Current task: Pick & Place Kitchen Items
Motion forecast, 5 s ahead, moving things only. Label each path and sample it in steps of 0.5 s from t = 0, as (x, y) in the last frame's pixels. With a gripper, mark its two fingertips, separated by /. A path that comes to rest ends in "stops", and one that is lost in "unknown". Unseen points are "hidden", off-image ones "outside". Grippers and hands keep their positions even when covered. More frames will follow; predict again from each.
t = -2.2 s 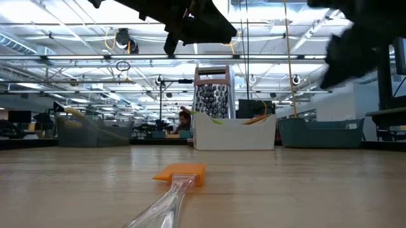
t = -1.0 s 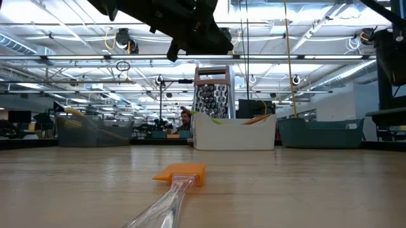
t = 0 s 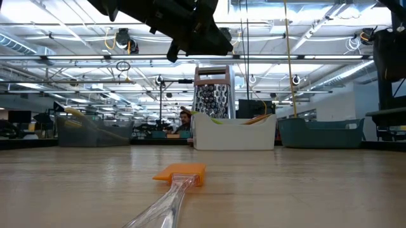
red utensil with clear handle: hidden hidden hidden hidden hidden hidden (393, 90) (366, 90) (339, 91) (328, 100) (327, 114)
robot's left gripper: (228, 52)/(232, 48) (228, 52)/(232, 48) (228, 52)/(232, 48) (228, 52)/(232, 48) (228, 51)/(232, 47) (228, 50)/(233, 45) (228, 50)/(232, 46) (228, 49)/(233, 44) (229, 43)/(233, 38) stops
robot's right gripper: outside outside outside outside outside outside (364, 93)/(362, 93) (325, 87)/(324, 86) (305, 90)/(305, 90) (298, 95)/(297, 95) (300, 114)/(300, 114)

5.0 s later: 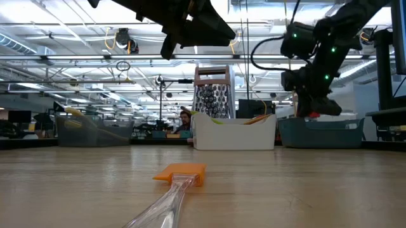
red utensil with clear handle: (327, 114) (324, 126) (324, 129) hidden hidden hidden hidden hidden hidden hidden hidden
robot's left gripper: (229, 42)/(233, 36) (229, 42)/(233, 36) (229, 42)/(233, 36) (229, 42)/(233, 36) (229, 43)/(233, 37) (229, 43)/(233, 37) (223, 49)/(227, 42) (221, 33)/(226, 24) (201, 35)/(208, 25) (128, 137)/(140, 134) (149, 135)/(156, 132)
robot's right gripper: (300, 114)/(300, 114) (297, 125)/(297, 125) (300, 128)/(299, 126) (296, 127)/(295, 119) (293, 109)/(294, 99) (277, 79)/(278, 79) (292, 68)/(281, 76) (302, 66)/(288, 74) (301, 67)/(287, 72) (300, 61)/(286, 66) (300, 63)/(286, 68)

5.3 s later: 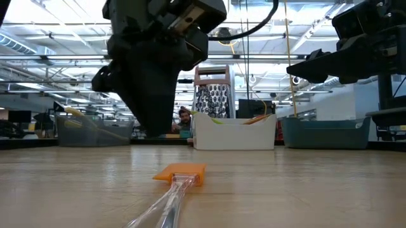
orange spatula with clear handle: (170, 198) (170, 198) (167, 197) (167, 197) (130, 186) (169, 170) (240, 134) (266, 98) (277, 79) (281, 75) (279, 77)
robot's left gripper: (154, 137)/(161, 134) (173, 126)/(190, 111) (172, 169)/(210, 153) (173, 182)/(208, 169) (180, 180)/(182, 180) (198, 144)/(198, 143) (224, 88)/(224, 88) (262, 45)/(262, 45) (275, 23)/(275, 23) (277, 20)/(277, 20) (274, 24)/(274, 24)
robot's right gripper: (300, 65)/(286, 69) (300, 65)/(286, 69) (302, 70)/(287, 73) (302, 70)/(287, 74) (302, 70)/(287, 74) (302, 70)/(287, 74) (296, 60)/(285, 69) (295, 60)/(284, 72) (289, 56)/(278, 69) (266, 61)/(257, 72) (266, 69)/(262, 72)

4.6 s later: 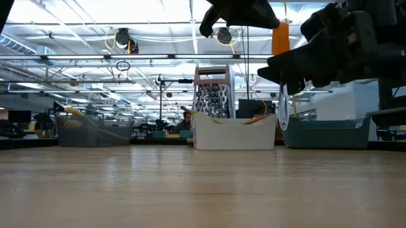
orange spatula with clear handle: (282, 75) (278, 77) (276, 80) (281, 82) (296, 87) (312, 95) (323, 101) (322, 106) (319, 114) (318, 118) (317, 124)
robot's left gripper: (276, 21)/(276, 21) (273, 25)/(273, 25) (270, 29)/(271, 29) (260, 45)/(263, 43) (257, 49)/(260, 47) (256, 51)/(259, 49) (256, 52)/(259, 50) (256, 51)/(260, 50) (256, 51)/(260, 49) (255, 54)/(258, 52) (255, 54)/(258, 53)
robot's right gripper: (265, 65)/(257, 74) (264, 71)/(262, 73) (262, 80)/(262, 80) (266, 87)/(266, 87) (284, 95)/(285, 95) (307, 93)/(307, 93) (317, 104)/(317, 103) (315, 110)/(315, 110) (314, 119)/(314, 119) (316, 120)/(317, 119) (314, 122)/(318, 118)

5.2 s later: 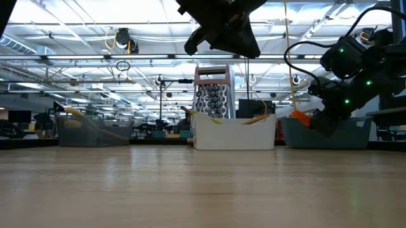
orange spatula with clear handle: (316, 126) (315, 128) (321, 134) (320, 134) hidden hidden hidden hidden hidden hidden hidden
teal plastic bin: (327, 133) (328, 130) (331, 126) (328, 132) (326, 132) stops
robot's left gripper: (255, 54)/(258, 53) (255, 54)/(258, 53) (255, 54)/(258, 53) (255, 54)/(258, 53) (255, 54)/(258, 53) (255, 54)/(258, 53) (258, 55)/(261, 53) (255, 44)/(258, 42) (229, 8)/(231, 6) outside outside
robot's right gripper: (312, 123)/(317, 118) (311, 125)/(317, 118) (306, 131)/(310, 124) (311, 123)/(318, 115) (310, 123)/(317, 115) (304, 117)/(311, 110) (282, 89)/(287, 85) (279, 71)/(278, 70) (281, 66)/(281, 66) (286, 59)/(286, 59) (287, 58)/(286, 59)

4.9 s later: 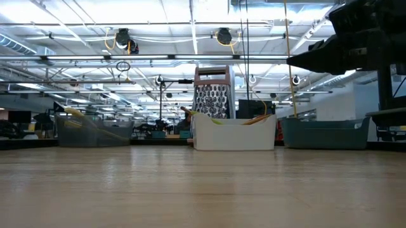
robot's left gripper: outside outside outside (100, 19)/(99, 17) (101, 37)/(100, 35) (103, 43)/(102, 42) (103, 45)/(101, 43) (102, 48)/(100, 46) (102, 58)/(100, 56) (98, 49)/(97, 48) (95, 50)/(93, 49)
robot's right gripper: (287, 58)/(286, 59) (287, 58)/(286, 59) (287, 62)/(287, 63) (287, 62)/(287, 62) (287, 59)/(286, 59) (290, 63)/(290, 63) (302, 61)/(302, 61) (314, 54)/(314, 54) (322, 55)/(321, 55) (323, 59)/(323, 59) (328, 55)/(327, 56)

